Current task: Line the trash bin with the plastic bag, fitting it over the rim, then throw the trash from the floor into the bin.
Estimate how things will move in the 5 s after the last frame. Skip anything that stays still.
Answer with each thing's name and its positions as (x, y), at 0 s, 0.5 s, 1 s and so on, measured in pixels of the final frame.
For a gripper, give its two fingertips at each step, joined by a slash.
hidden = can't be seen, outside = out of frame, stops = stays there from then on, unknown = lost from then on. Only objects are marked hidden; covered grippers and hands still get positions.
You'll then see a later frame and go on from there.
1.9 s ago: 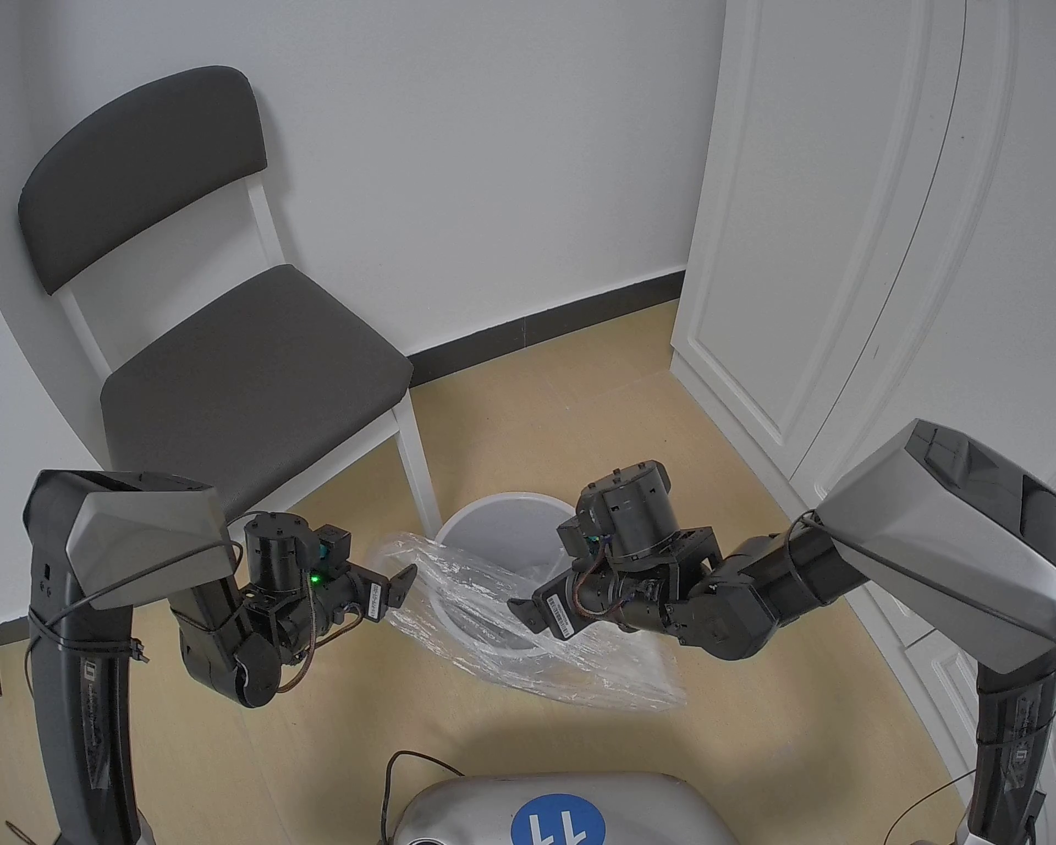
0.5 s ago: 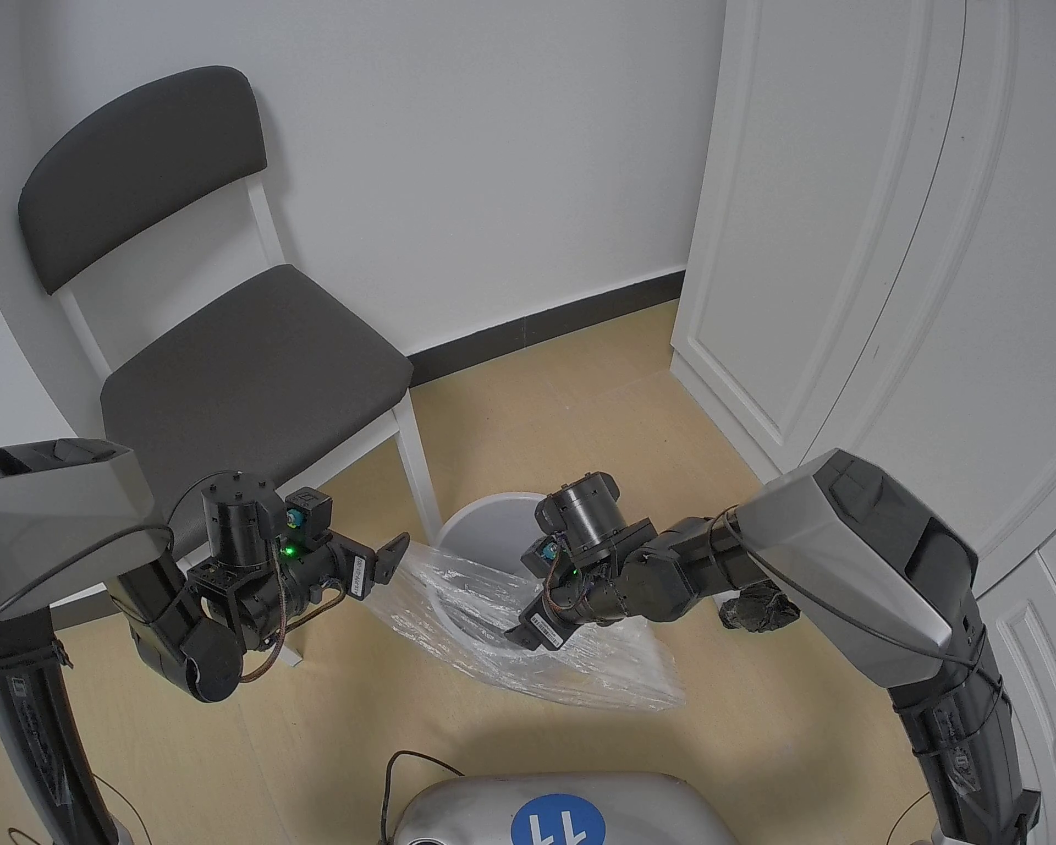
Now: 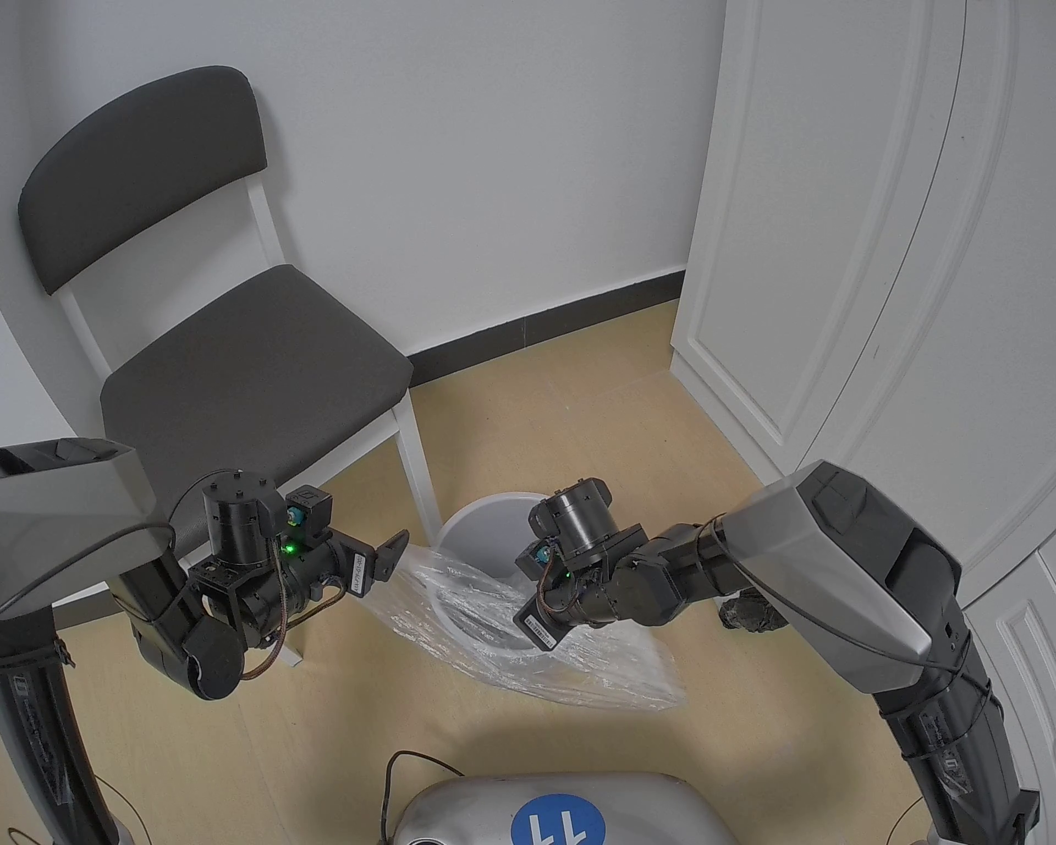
clear plastic bag: (531, 632) (531, 614) (538, 571) (533, 560) (530, 566) (533, 584) (534, 593) (533, 597) (534, 596) (538, 587) (538, 576)
robot's left gripper: (326, 501)/(402, 533) (327, 501)/(403, 533) (329, 500)/(404, 535) (332, 501)/(407, 535) (337, 503)/(412, 538) (354, 504)/(432, 538) (384, 521)/(461, 555) (384, 527)/(459, 557) (375, 512)/(449, 534) (370, 499)/(444, 513) (374, 487)/(447, 496)
robot's right gripper: (529, 607)/(532, 605) (538, 534)/(541, 531) (555, 478)/(558, 475) (563, 435)/(566, 433) (527, 470)/(583, 426) (541, 519)/(605, 471) (569, 554)/(646, 528) (583, 586)/(659, 566) (593, 576)/(665, 564) (605, 539)/(675, 533) (610, 507)/(678, 509)

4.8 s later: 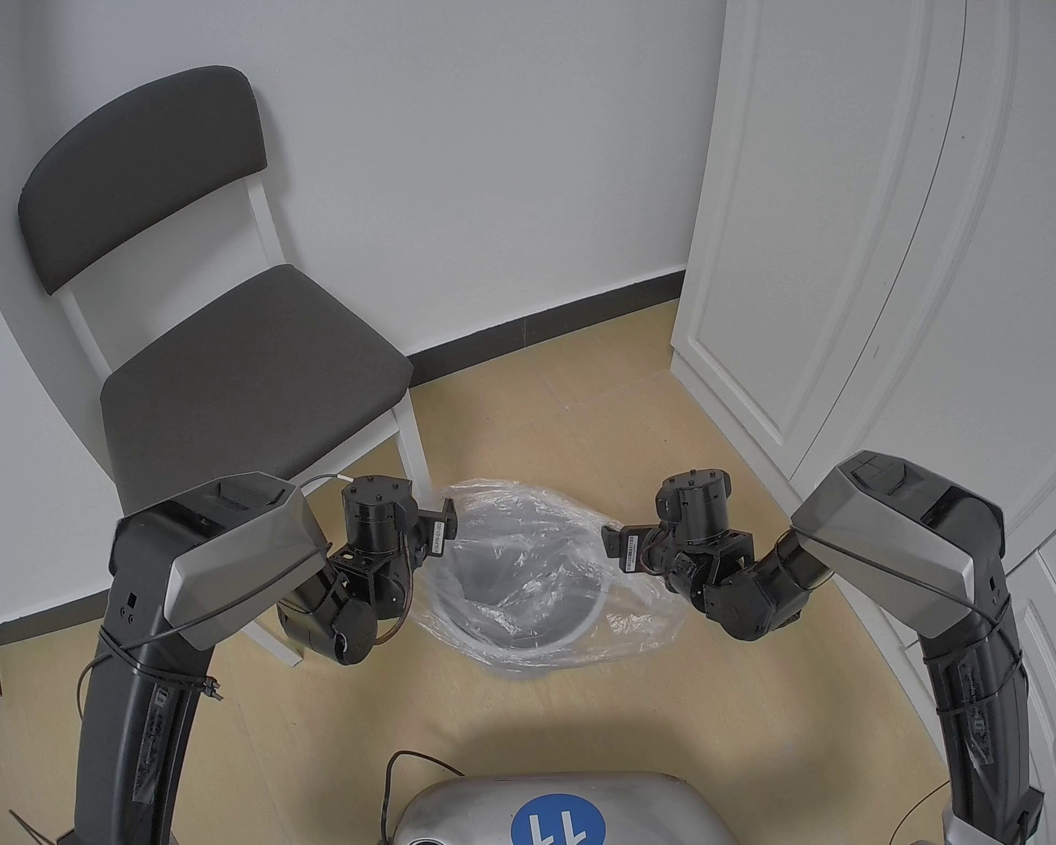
robot's left gripper: (372, 490)/(445, 501) (376, 484)/(448, 491) (368, 487)/(438, 491) (362, 499)/(429, 503) (353, 524)/(419, 530) (346, 515)/(413, 520) (330, 496)/(396, 496) (327, 520)/(390, 523) (323, 536)/(386, 542) (298, 516)/(369, 523) (317, 500)/(393, 510)
robot's right gripper: (608, 529)/(678, 525) (611, 502)/(678, 507) (599, 500)/(663, 510) (602, 503)/(664, 514) (611, 518)/(672, 528) (609, 496)/(669, 512) (602, 470)/(661, 492) (602, 497)/(661, 516) (610, 512)/(670, 529) (631, 502)/(698, 510) (614, 515)/(685, 519)

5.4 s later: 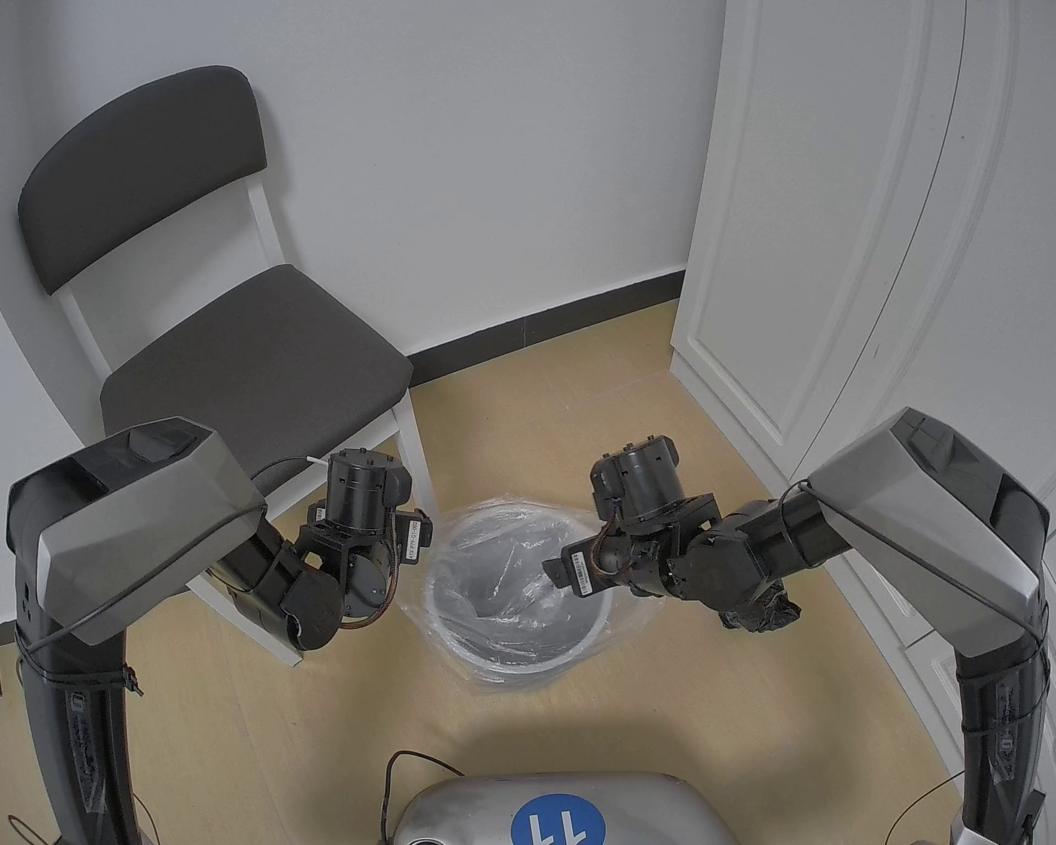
clear plastic bag: (528, 589) (527, 592) (526, 593) (525, 599) (526, 610) (527, 614) (530, 612) (530, 612) (530, 612) (528, 610) (522, 608)
robot's left gripper: (334, 503)/(414, 513) (317, 485)/(399, 492) (316, 475)/(398, 480) (316, 474)/(397, 479) (320, 477)/(402, 482) (324, 480)/(406, 487) (327, 483)/(409, 490) (326, 479)/(408, 485) stops
robot's right gripper: (549, 564)/(624, 536) (494, 658)/(550, 592) (499, 665)/(546, 600) (508, 639)/(511, 636) (506, 703)/(509, 699) (519, 713)/(521, 709) (510, 752)/(551, 682) (562, 731)/(622, 658) (650, 651)/(708, 598) (639, 597)/(691, 551) (615, 564)/(663, 522)

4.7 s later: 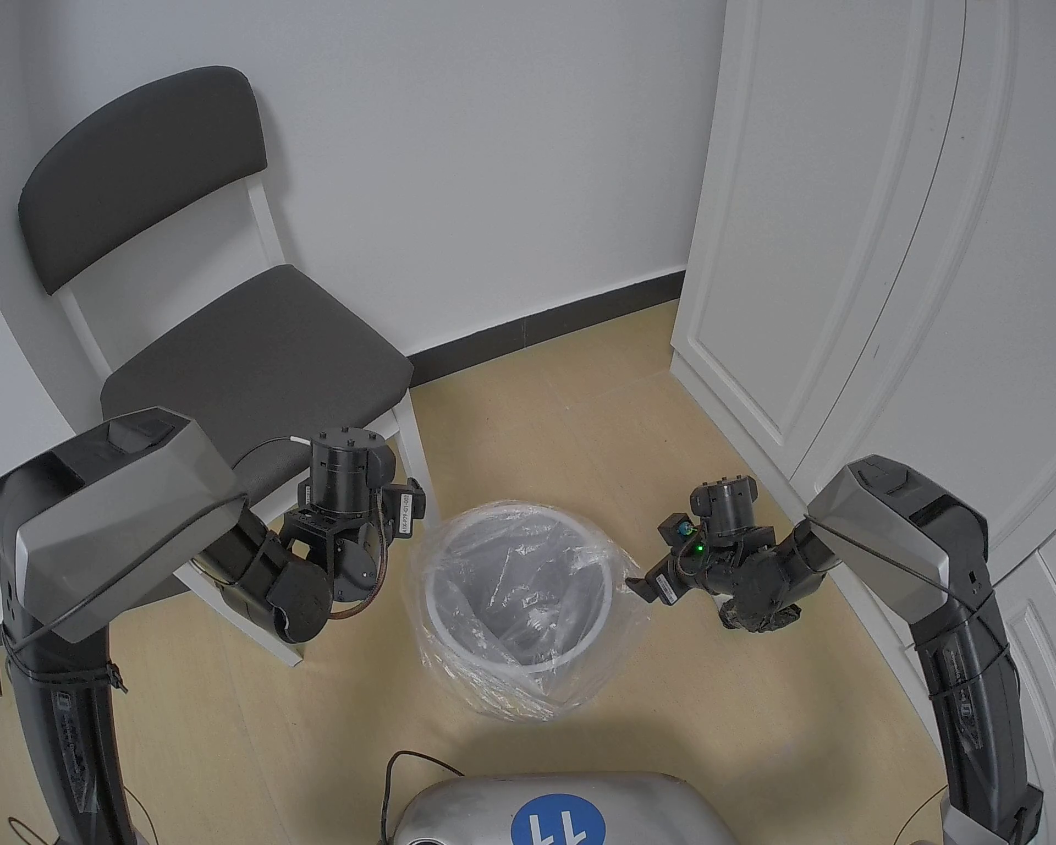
robot's left gripper: (325, 477)/(407, 483) (324, 476)/(405, 482) (328, 488)/(408, 495) (333, 500)/(412, 508) (376, 515)/(453, 535) (412, 528)/(481, 561) (417, 525)/(481, 558) (395, 479)/(463, 503) (382, 479)/(450, 501) (361, 480)/(427, 498) (362, 492)/(430, 509)
robot's right gripper: (631, 580)/(680, 536) (613, 574)/(659, 533) (623, 606)/(667, 567) (629, 592)/(679, 557) (672, 586)/(732, 558) (686, 563)/(750, 535) (692, 549)/(758, 522) stops

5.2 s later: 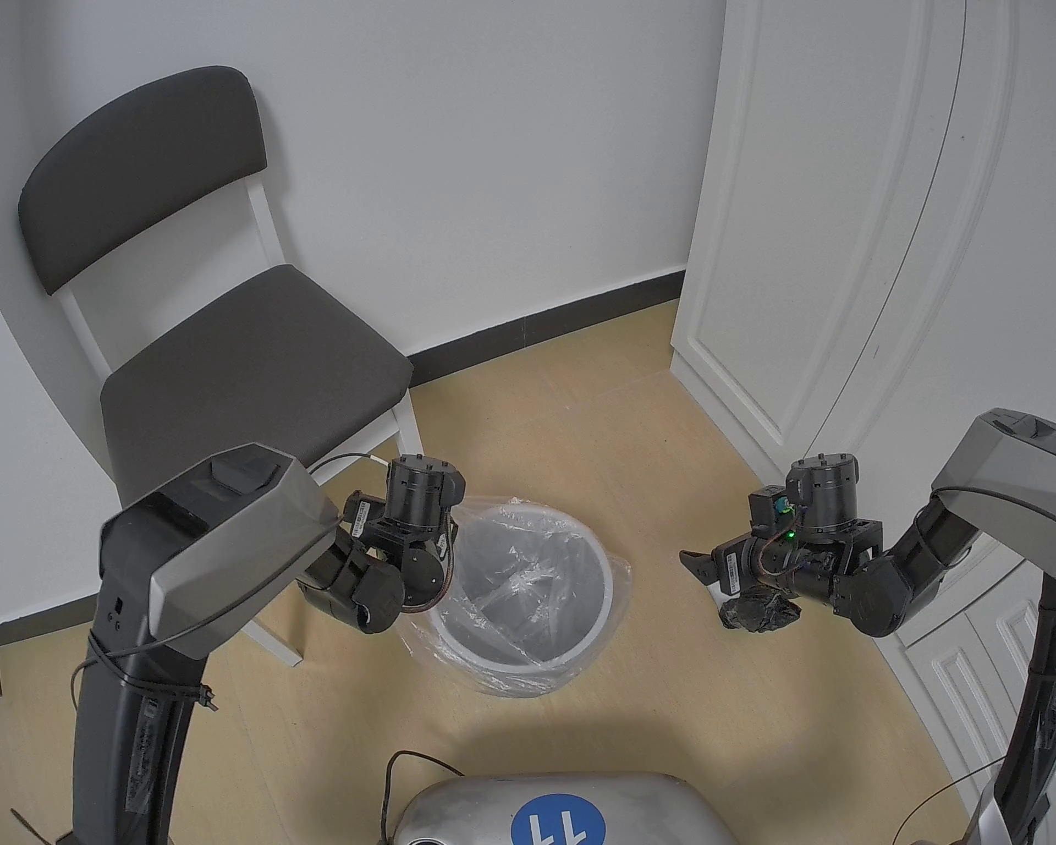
robot's left gripper: (359, 496)/(432, 514) (376, 539)/(450, 566) (356, 563)/(429, 586) (333, 586)/(406, 602) (333, 593)/(405, 608) (322, 572)/(401, 584) (341, 563)/(423, 578) (374, 621)/(453, 643) (355, 629)/(431, 648) (315, 617)/(394, 629) (329, 580)/(406, 587)
robot's right gripper: (686, 554)/(752, 524) (672, 568)/(740, 533) (672, 571)/(741, 534) (673, 572)/(742, 534) (673, 574)/(741, 536) (670, 580)/(738, 541) (670, 581)/(738, 542) (671, 584)/(739, 543) (674, 586)/(741, 545) (680, 583)/(748, 539) (697, 572)/(766, 528)

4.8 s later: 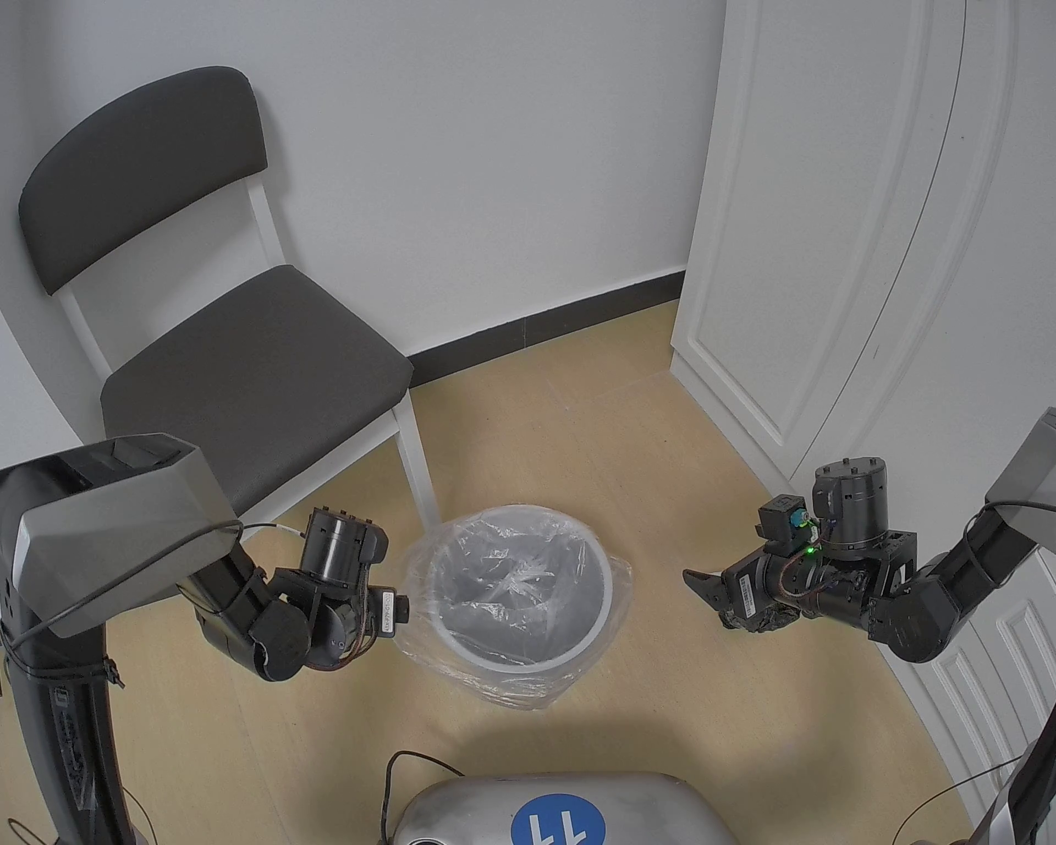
robot's left gripper: (318, 591)/(396, 598) (343, 579)/(417, 586) (331, 580)/(402, 580) (332, 580)/(401, 581) (340, 582)/(407, 584) (332, 596)/(400, 602) (328, 584)/(403, 589) (399, 555)/(482, 571) (457, 559)/(529, 590) (457, 577)/(524, 607) (458, 589)/(525, 619)

